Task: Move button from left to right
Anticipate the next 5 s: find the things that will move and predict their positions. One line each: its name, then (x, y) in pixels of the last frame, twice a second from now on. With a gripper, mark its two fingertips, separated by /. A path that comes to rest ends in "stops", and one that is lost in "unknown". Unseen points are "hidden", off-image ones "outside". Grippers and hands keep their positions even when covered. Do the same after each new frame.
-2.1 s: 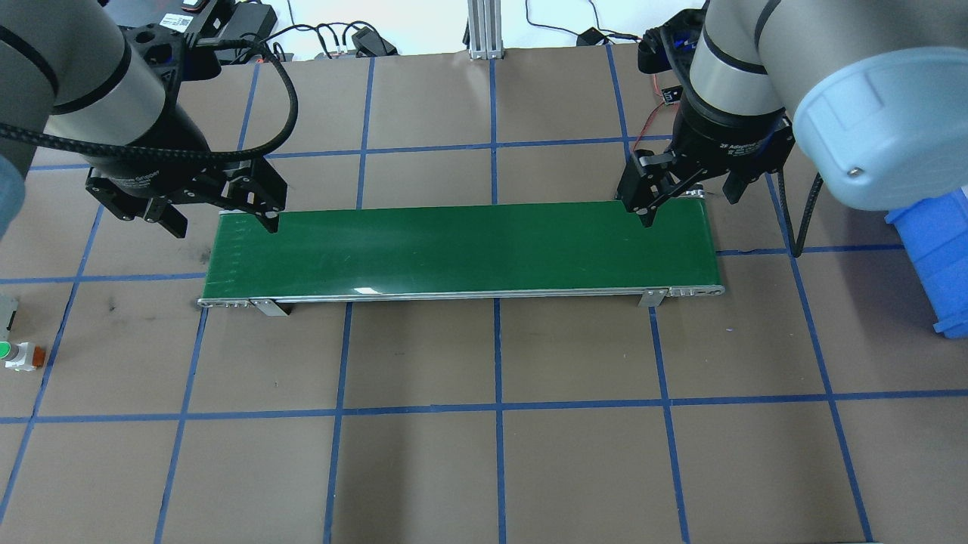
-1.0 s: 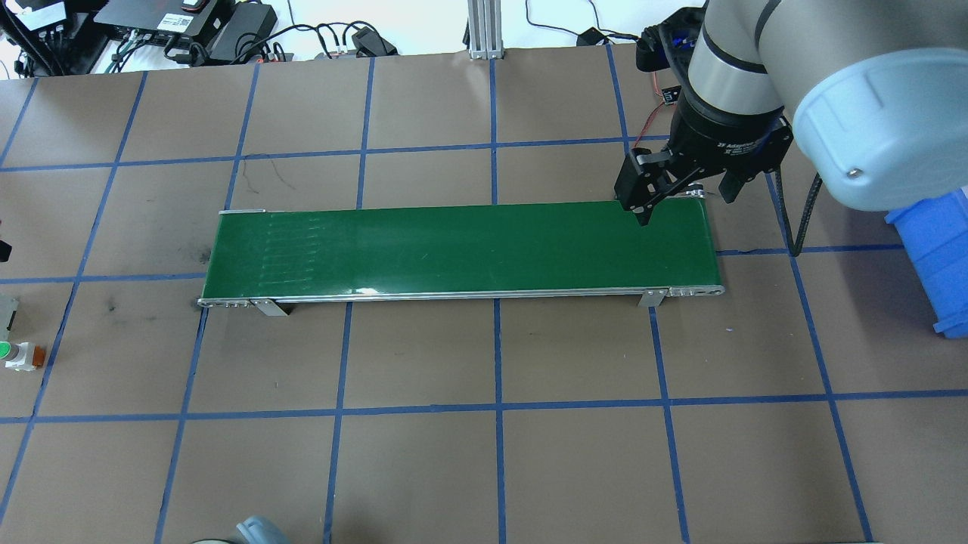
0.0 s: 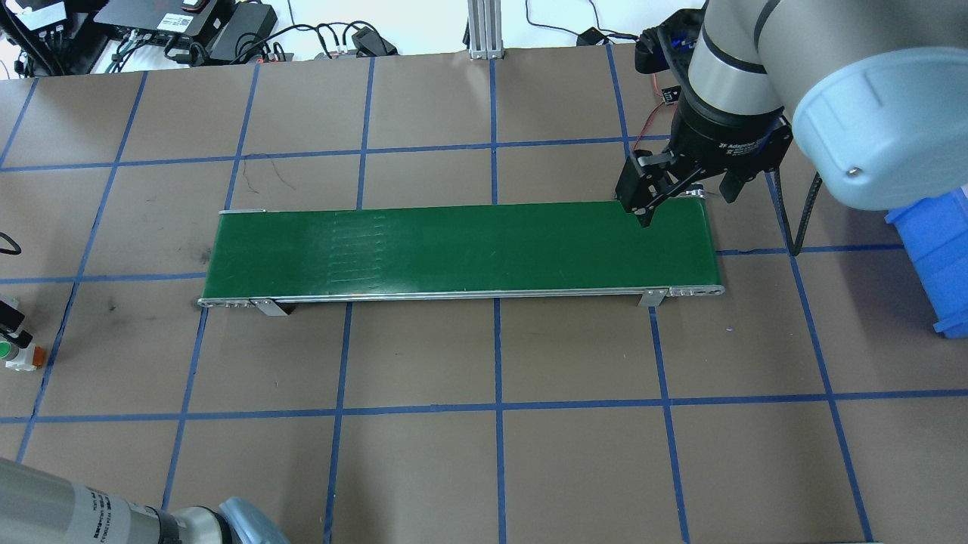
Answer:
green-capped push button: (20, 355) (20, 355) (20, 355) (17, 354) (8, 352) (59, 307) (153, 240) (201, 238) (215, 240) (231, 243) (261, 242)
left gripper: (0, 367)/(27, 342) (1, 375)/(40, 357) (7, 369)/(40, 360) (14, 364)/(34, 356) (10, 364)/(19, 345) (57, 320)/(67, 302) (148, 253)/(164, 242) (190, 252)/(211, 243) (203, 254)/(227, 246) (201, 255)/(238, 249) (183, 263)/(243, 256)

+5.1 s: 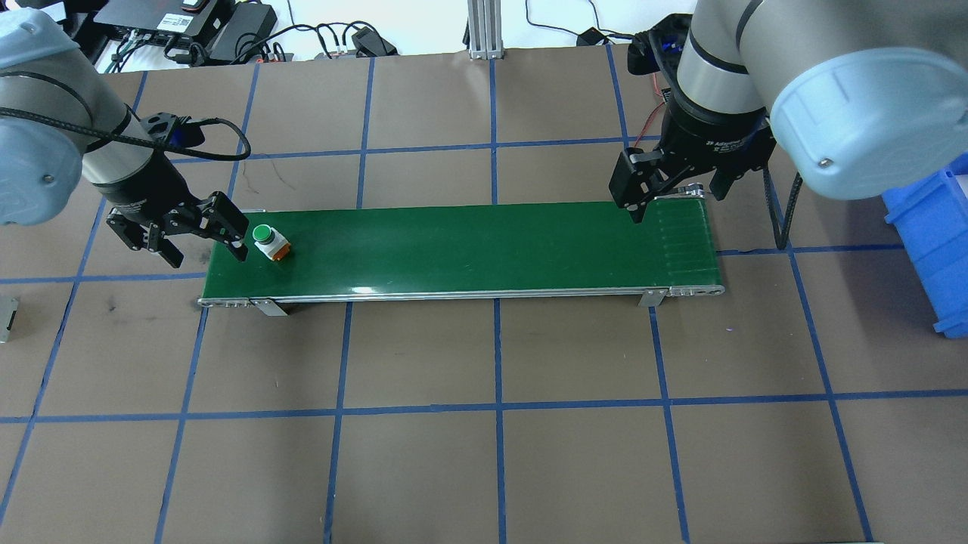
green-capped push button: (271, 242) (305, 242) (342, 241) (378, 239) (413, 238) (448, 237) (484, 236) (519, 235) (554, 234) (594, 229) (666, 202)
left gripper: (177, 266)/(244, 258) (125, 268)/(202, 265) (119, 287)/(201, 286) (124, 282)/(207, 279) (126, 266)/(208, 263) (122, 248)/(204, 245) (122, 242)/(204, 240) (126, 243)/(207, 241) stops
right gripper: (637, 222)/(718, 199) (619, 205)/(703, 195) (586, 202)/(664, 211) (568, 206)/(636, 233) (557, 208)/(614, 246) (550, 205)/(603, 244) (542, 211)/(590, 250) (538, 215)/(585, 253) (540, 220)/(584, 254) (575, 226)/(604, 241) (650, 201)/(681, 205)

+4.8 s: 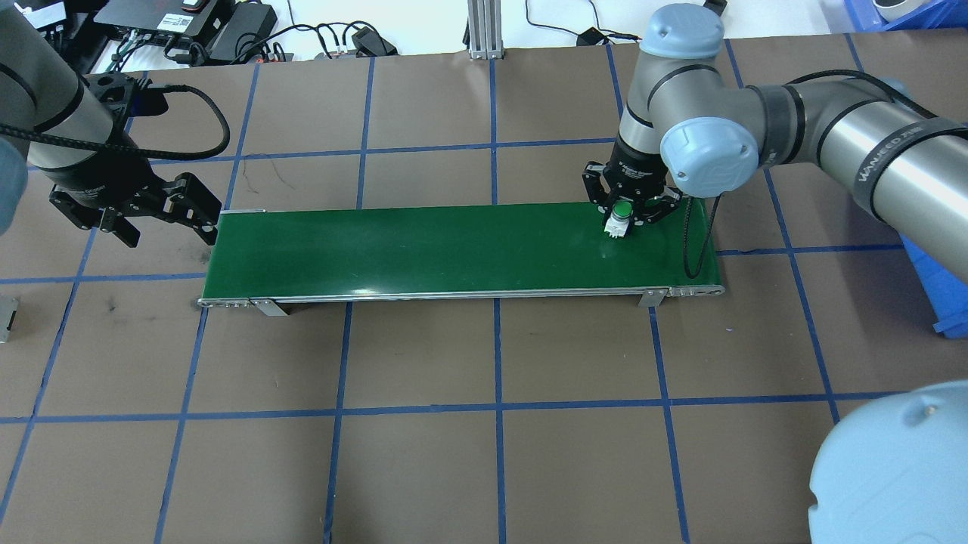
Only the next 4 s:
green-capped push button: (619, 219) (719, 184) (889, 181) hidden hidden hidden hidden hidden hidden
left gripper: (133, 246)/(213, 243) (133, 246)/(213, 243) (133, 246)/(213, 243) (133, 246)/(213, 243) (129, 244)/(209, 241) (131, 240)/(211, 236) (149, 237)/(226, 228) (144, 234)/(222, 226) (132, 236)/(210, 230)
right gripper: (605, 216)/(634, 224) (703, 184)/(734, 184) (870, 184)/(904, 181) outside outside outside outside (870, 145)/(941, 134) (706, 138)/(800, 125)

